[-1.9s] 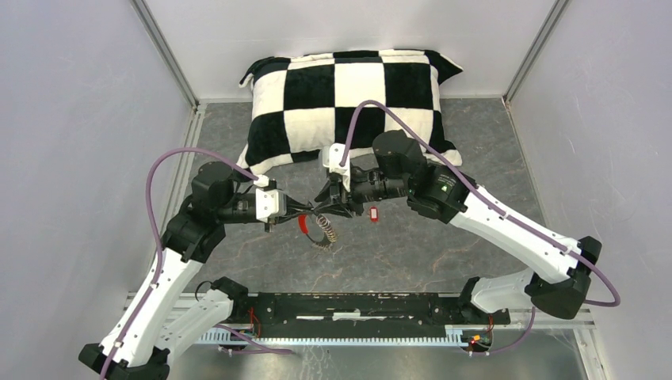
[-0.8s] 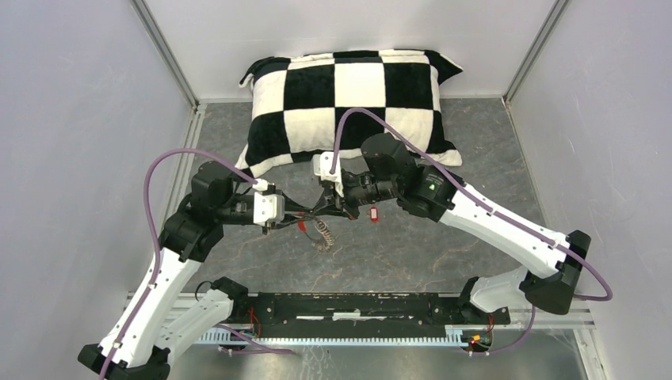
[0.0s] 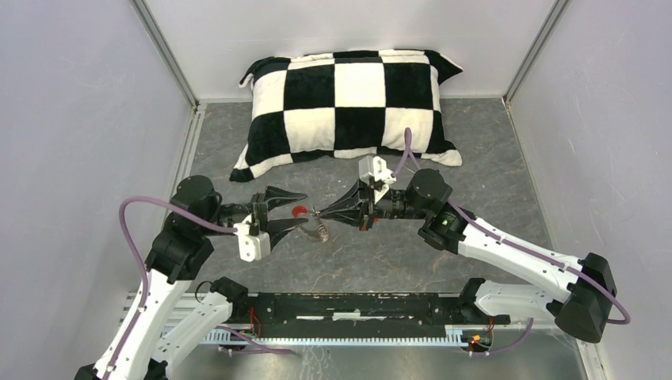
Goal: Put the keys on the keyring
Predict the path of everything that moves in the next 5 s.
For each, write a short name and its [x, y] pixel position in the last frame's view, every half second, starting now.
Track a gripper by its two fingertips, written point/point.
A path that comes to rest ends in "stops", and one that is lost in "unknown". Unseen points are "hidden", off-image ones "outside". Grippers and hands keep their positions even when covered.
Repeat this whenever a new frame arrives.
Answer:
robot's left gripper: [308, 197]/[308, 218] [305, 201]/[306, 219] [302, 188]/[306, 218] [301, 184]/[307, 218] [309, 189]/[311, 210] [310, 197]/[310, 208] [309, 207]/[309, 207] [307, 215]/[307, 216] [308, 202]/[309, 215] [314, 191]/[315, 205] [317, 201]/[317, 208]

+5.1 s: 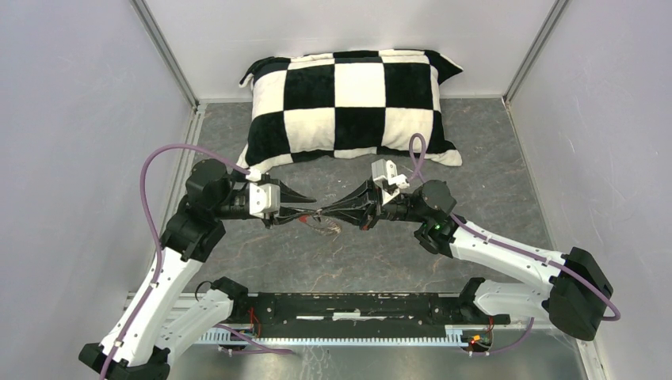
large metal keyring with red handle: [319, 223] [319, 223] [318, 223] [319, 222] [317, 219] [313, 220] [311, 220] [312, 215] [312, 207] stops
robot's left gripper: [316, 202]/[316, 211] [315, 208]/[315, 219] [317, 207]/[317, 215] [317, 205]/[317, 205] [314, 205]/[314, 205] [313, 208]/[313, 208] [314, 204]/[314, 216] [318, 192]/[319, 221] [316, 186]/[319, 219] stops
robot's right gripper: [322, 208]/[322, 208] [322, 207]/[322, 207] [322, 206]/[322, 206] [321, 212]/[322, 202] [318, 200]/[319, 190] [317, 208]/[317, 206] [318, 210]/[318, 210] [323, 205]/[323, 205] [327, 200]/[327, 200] stops

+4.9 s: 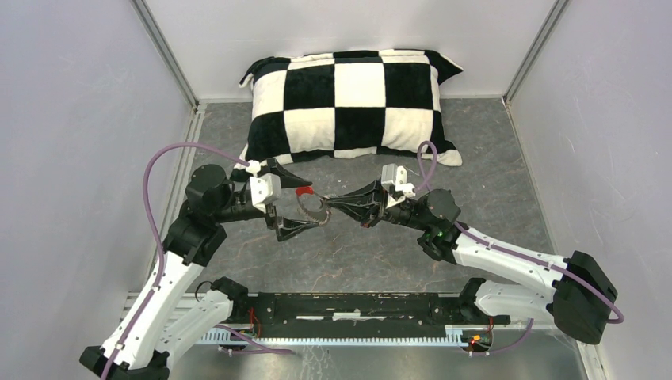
large metal keyring with red handle: [313, 206] [319, 203] [325, 201] [331, 199] [328, 209] [324, 218] [324, 218] [321, 222] [320, 229] [320, 235] [318, 238]
robot's left gripper: [312, 185]/[318, 222] [311, 185]/[317, 221] [309, 189]/[315, 226] [307, 188]/[313, 226] [312, 190]/[315, 209] [319, 199]/[318, 213] [320, 201]/[320, 212] [321, 205]/[321, 208] [319, 209]/[319, 209] [317, 212]/[317, 212] [316, 215]/[316, 215]
robot's right gripper: [327, 199]/[327, 199] [331, 193]/[331, 193] [335, 189]/[335, 189] [339, 186]/[339, 186] [333, 197]/[333, 197] [326, 206]/[326, 206] [324, 208]/[324, 208] [323, 207]/[323, 207] [319, 206]/[319, 202] [318, 214]/[318, 207] [317, 214]/[316, 208]

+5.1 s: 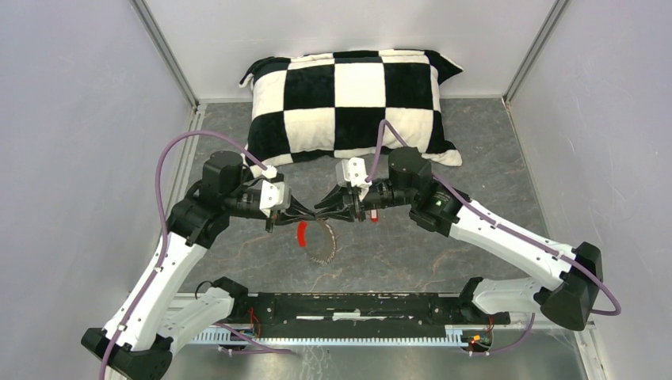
large metal keyring with red handle: [317, 239] [312, 237] [312, 223] [313, 225] [314, 228] [312, 224] [311, 222] [311, 217] [321, 220] [334, 230] [328, 226]
robot's left gripper: [316, 217]/[316, 217] [314, 218]/[314, 218] [311, 208]/[309, 235] [307, 192]/[309, 232] [300, 198]/[302, 232] [303, 203]/[304, 223] [306, 206]/[306, 222] [308, 207]/[308, 224] [307, 182]/[314, 218] [269, 160]/[291, 177] [269, 170]/[290, 185]
robot's right gripper: [316, 213]/[315, 207] [314, 213]/[314, 213] [310, 210]/[310, 210] [309, 198]/[309, 198] [314, 202]/[314, 202] [316, 204]/[316, 204] [313, 203]/[313, 203] [313, 200]/[313, 200] [331, 206]/[331, 206] [339, 220]/[339, 220] [332, 223]/[332, 223]

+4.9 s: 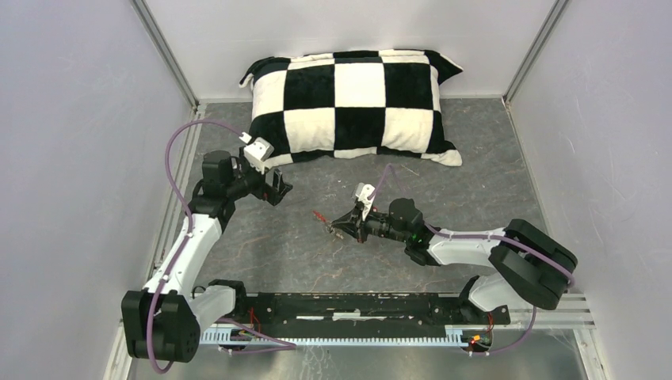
large metal keyring with red handle: [329, 225] [323, 232] [317, 224] [316, 223] [313, 227] [308, 225] [309, 222] [308, 235] [308, 249] [309, 252] [308, 243]
robot's left gripper: [269, 170]/[291, 185] [275, 177]/[294, 193] [289, 199]/[299, 224] [297, 206]/[302, 232] [302, 213]/[301, 244] [303, 215]/[301, 237] [302, 224]/[302, 224] [294, 227]/[294, 227] [299, 232]/[299, 232] [301, 231]/[301, 231] [302, 225]/[302, 237]
robot's right gripper: [332, 223]/[332, 223] [326, 220]/[326, 220] [315, 205]/[315, 205] [315, 203]/[315, 203] [315, 202]/[315, 202] [314, 205]/[314, 205] [312, 204]/[312, 203] [319, 216]/[317, 184] [311, 218]/[315, 189] [312, 238]/[309, 225] [307, 223]/[307, 223]

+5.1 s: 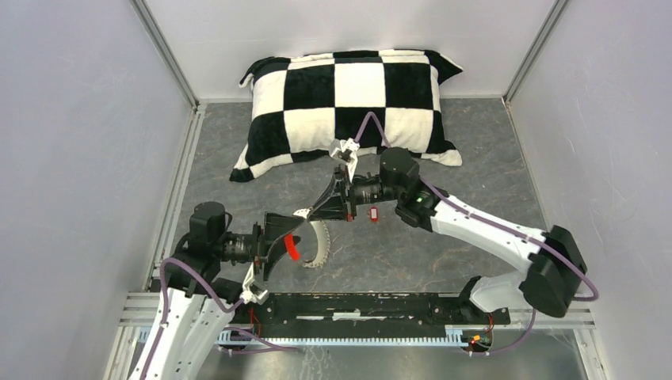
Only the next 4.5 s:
large metal keyring with red handle: [308, 239] [335, 217] [329, 232] [324, 243] [321, 239] [317, 236] [303, 233] stops
robot's left gripper: [303, 221]/[300, 238] [298, 217]/[292, 246] [314, 204]/[309, 230] [313, 223]/[306, 245] [311, 231]/[309, 236] [309, 226]/[308, 228] [307, 222]/[307, 223] [304, 225]/[304, 225] stops
robot's right gripper: [308, 214]/[308, 214] [336, 202]/[336, 202] [331, 222]/[331, 222] [316, 234]/[316, 234] [314, 229]/[314, 229] [314, 224]/[314, 224] [312, 233]/[312, 221] [326, 232]/[327, 206] [313, 240]/[311, 216] [311, 228]/[311, 224]

